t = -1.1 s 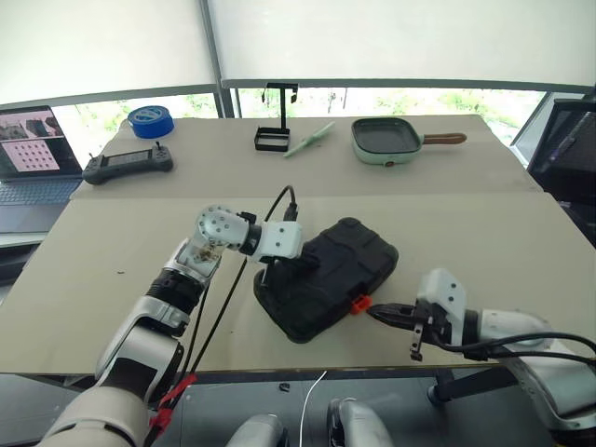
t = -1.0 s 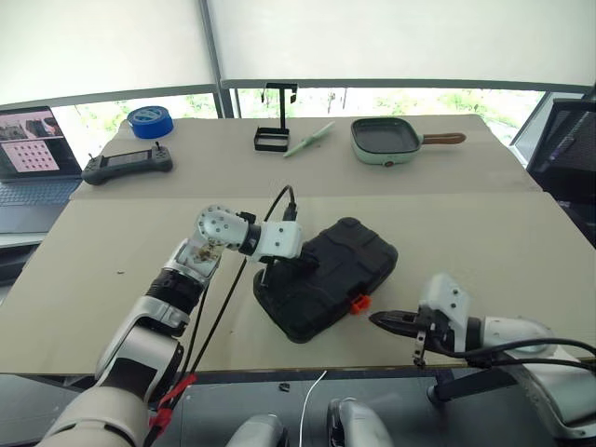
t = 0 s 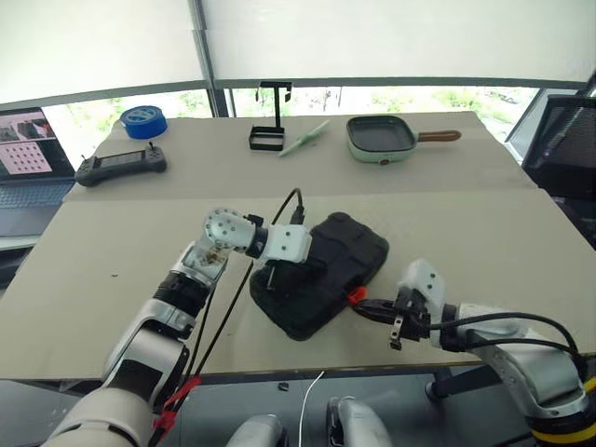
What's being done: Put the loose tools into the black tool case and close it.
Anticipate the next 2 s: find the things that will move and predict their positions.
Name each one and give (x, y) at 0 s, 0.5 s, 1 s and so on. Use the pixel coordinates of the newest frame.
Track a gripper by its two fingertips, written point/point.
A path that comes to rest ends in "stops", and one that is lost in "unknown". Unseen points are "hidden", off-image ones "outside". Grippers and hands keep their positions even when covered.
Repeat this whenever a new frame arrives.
left gripper: (326, 264)/(325, 269) (329, 266)/(328, 271) (328, 266)/(327, 271) (282, 259)/(283, 278) (237, 251)/(240, 285)
right gripper: (353, 305)/(353, 308) (353, 292)/(353, 295) (363, 295)/(363, 298) (386, 286)/(383, 307) (411, 279)/(405, 318)

